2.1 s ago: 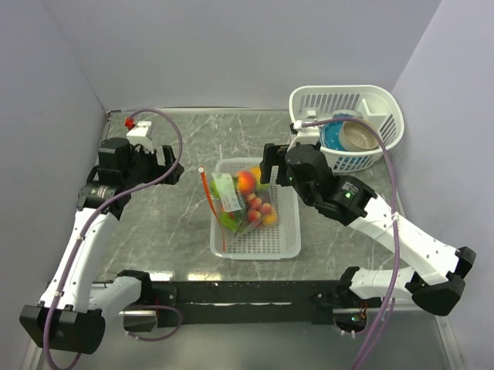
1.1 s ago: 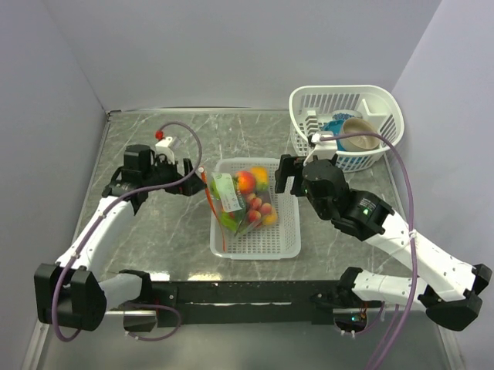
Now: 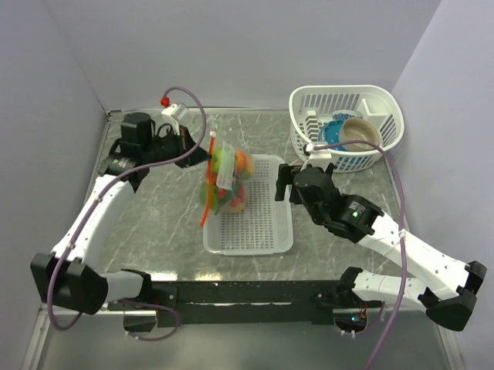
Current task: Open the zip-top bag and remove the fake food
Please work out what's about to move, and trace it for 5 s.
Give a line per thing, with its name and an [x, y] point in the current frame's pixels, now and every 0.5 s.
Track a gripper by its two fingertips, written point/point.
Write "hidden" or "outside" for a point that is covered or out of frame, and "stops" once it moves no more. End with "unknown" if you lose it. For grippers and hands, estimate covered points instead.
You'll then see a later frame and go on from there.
clear zip-top bag with orange zipper: [225, 177] [194, 174] [176, 188] [162, 183] [148, 184] [157, 201] [165, 191] [173, 193] [179, 195] stops
green ridged toy starfruit: [209, 197] [189, 196] [164, 209] [149, 202] [139, 204] [144, 216] [153, 203] [168, 207] [180, 208] [182, 209] [179, 205]
red-orange round toy fruit: [238, 161] [201, 151] [183, 165] [170, 160] [155, 161] [167, 179] [174, 171] hidden hidden hidden hidden
smooth green toy fruit: [219, 160] [186, 154] [164, 168] [152, 159] [145, 161] [158, 177] [167, 166] [183, 171] [194, 176] hidden hidden
robot's left gripper: [211, 156]/[211, 156] [187, 147]/[187, 147] [155, 170]/[155, 170] [147, 157]/[147, 157] [148, 164]/[148, 164] [152, 182]/[153, 183] [152, 161]/[161, 174] [180, 186]/[197, 202] [184, 184]/[204, 198] [195, 187]/[211, 196] [193, 181]/[193, 181]
robot's right gripper: [278, 182]/[307, 181] [269, 193]/[296, 191] [277, 186]/[302, 187] [283, 189]/[307, 191] [255, 169]/[278, 167] [225, 165]/[242, 150] [211, 170]/[223, 149] [215, 175]/[229, 155] [224, 178]/[240, 161] [234, 179]/[250, 163] [237, 179]/[254, 164]

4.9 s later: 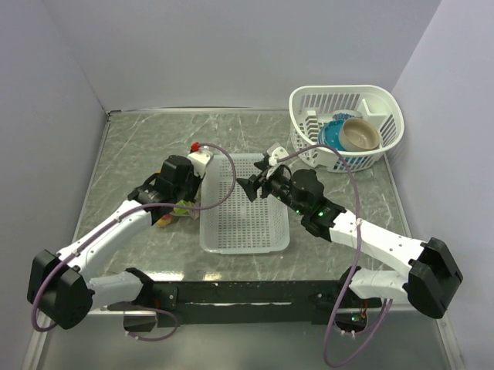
clear zip-top bag with orange zipper: [178, 197] [184, 188] [177, 207] [171, 220] [174, 218] [175, 220] [175, 218] [181, 215] [187, 217] stops
shallow white perforated basket: [244, 204] [256, 204] [256, 204] [256, 204] [256, 204] [256, 204] [256, 204] [257, 204] [264, 203] stops
green ridged toy starfruit: [184, 207] [164, 200] [157, 212] [152, 221] [154, 219] [154, 219] [155, 219] [159, 219] [167, 223] [168, 224] [168, 229]
red-orange round toy fruit: hidden [204, 173] [197, 197] [194, 218] [196, 216] [199, 217] [201, 217] [206, 213] [212, 210] stops
smooth green toy fruit: hidden [188, 157] [186, 176] [185, 197] [188, 197] [189, 196] [190, 196] [192, 195] [193, 203] stops
robot's left gripper: [196, 186]/[196, 186] [168, 175]/[168, 175] [157, 198]/[157, 198] [157, 201]/[157, 201] [160, 203]/[160, 203] [159, 202]/[159, 202] [162, 202]/[162, 202] [157, 183]/[170, 209] [199, 167]/[213, 196] [209, 177]/[216, 195] [207, 183]/[212, 199]
robot's right gripper: [237, 179]/[253, 164] [227, 177]/[242, 160] [214, 185]/[227, 160] [211, 196]/[221, 171] [207, 201]/[210, 178] [206, 199]/[209, 180] [202, 187]/[204, 175] [203, 187]/[203, 187] [201, 192]/[201, 192] stops

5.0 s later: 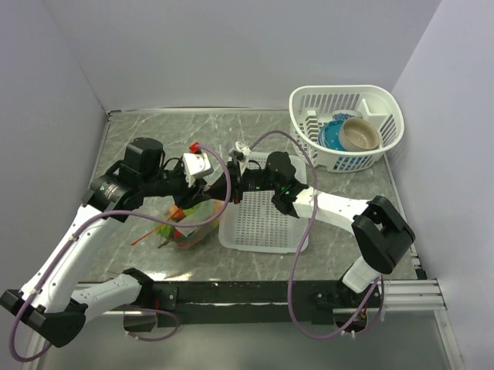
clear zip-top bag with orange zipper: [188, 220] [188, 220] [188, 219] [191, 214] [198, 201] [205, 191] [208, 189] [206, 193] [205, 193] [201, 193] [189, 198]
green ridged toy starfruit: [168, 229] [167, 228] [166, 228] [171, 221] [178, 215] [187, 204] [192, 200] [191, 204] [189, 206] [183, 201] [176, 206]
red-orange round toy fruit: [214, 210] [214, 210] [210, 209] [183, 206] [186, 193] [192, 184] [197, 184] [196, 188] [195, 189] [192, 184] [184, 187]
smooth green toy fruit: [193, 207] [193, 206] [192, 205] [195, 197] [199, 182] [204, 172] [207, 171] [205, 175] [205, 177] [205, 183] [200, 193]
robot's left gripper: [207, 185]/[212, 197] [210, 188]/[210, 190] [205, 191]/[205, 191] [183, 203]/[183, 203] [164, 211]/[164, 211] [156, 221]/[157, 221] [162, 176]/[184, 198] [173, 167]/[195, 186] [174, 177]/[192, 194] [180, 182]/[180, 182] [161, 168]/[161, 168]
robot's right gripper: [202, 195]/[202, 195] [203, 195]/[203, 195] [202, 195]/[202, 195] [209, 182]/[209, 182] [208, 163]/[208, 163] [213, 157]/[213, 157] [210, 157]/[210, 157] [210, 162]/[210, 162] [211, 164]/[211, 164] [212, 169]/[213, 168] [221, 164]/[225, 159]

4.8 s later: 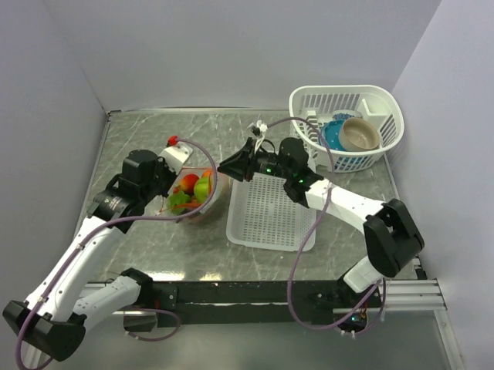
clear zip-top bag with orange zipper: [194, 194] [181, 203] [177, 210] [179, 214] [179, 216] stops
shallow white perforated basket: [272, 200] [272, 200] [272, 200] [272, 200] [272, 200] [272, 200] [272, 200] [301, 201] [348, 205] [361, 208] [361, 208]
green ridged toy starfruit: [178, 201] [173, 211] [174, 221] [177, 229] [178, 232] [181, 235] [198, 236] [229, 215] [257, 185] [301, 173] [340, 197]
red-orange round toy fruit: [189, 183] [179, 192] [180, 202] [185, 209] [186, 211] [187, 212] [189, 214] stops
smooth green toy fruit: [203, 188] [196, 199] [196, 209] [200, 216] [202, 220] [203, 223] [201, 227] [200, 222] [201, 215] stops
robot's left gripper: [170, 173]/[170, 173] [160, 177]/[160, 177] [173, 197]/[173, 197] [169, 194]/[181, 203] [156, 174]/[178, 187] [162, 187]/[179, 199] [159, 190]/[175, 200] [150, 189]/[166, 198] stops
robot's right gripper: [218, 168]/[220, 164] [195, 198]/[197, 193] [181, 212]/[185, 207] [183, 225]/[196, 214] [183, 235]/[199, 221] [181, 249]/[194, 233] [192, 249]/[199, 240] [216, 234]/[225, 226] [252, 195]/[263, 191] [296, 178]/[308, 180] [305, 194]/[330, 202]

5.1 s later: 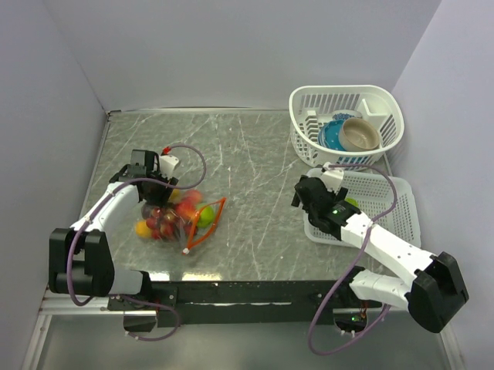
shallow white perforated basket: [361, 208] [344, 205] [314, 200] [308, 199] stops
green ridged toy starfruit: [347, 204] [345, 203] [322, 198] [317, 197] stops
red-orange round toy fruit: [191, 216] [192, 216] [192, 217] [192, 216] [192, 215] [187, 207] [187, 207] [185, 208] [184, 209] [183, 209] [187, 212]
robot's right gripper: [302, 196]/[327, 204] [278, 203]/[302, 208] [240, 189]/[265, 189] [222, 208]/[247, 198] [196, 229]/[212, 218] [194, 222]/[214, 209] [206, 226]/[222, 215] [186, 221]/[203, 207] [177, 220]/[192, 207] [182, 226]/[199, 212] [178, 218]/[189, 209]

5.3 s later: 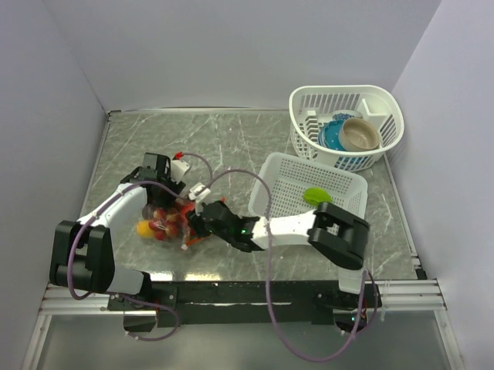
clear zip-top bag with orange zipper: [177, 218] [186, 218] [191, 218] [191, 218] [190, 218] [185, 218] [181, 217] [184, 220] [183, 221] [183, 220] [189, 222]
red-orange round toy fruit: [194, 215] [222, 214] [253, 210] [276, 205] [272, 208] stops
smooth green toy fruit: hidden hidden [219, 209] [219, 209] [219, 209] hidden hidden hidden hidden [224, 203] [262, 190]
robot's left gripper: [156, 193]/[169, 202] [159, 194]/[172, 203] [158, 195]/[171, 204] [158, 195]/[170, 204] [158, 195]/[170, 204] [159, 196]/[169, 203] [148, 188]/[160, 194] [144, 211]/[156, 216] [160, 214]/[160, 214] [149, 174]/[149, 174] [145, 214]/[162, 221]
robot's right gripper: [189, 223]/[199, 215] [218, 226]/[228, 219] [258, 196]/[270, 193] [269, 195]/[296, 192] [228, 218]/[246, 206] [203, 216]/[223, 200] [204, 218]/[222, 204] [206, 220]/[224, 207] [208, 228]/[226, 214] [215, 216]/[235, 203] [255, 199]/[278, 191]

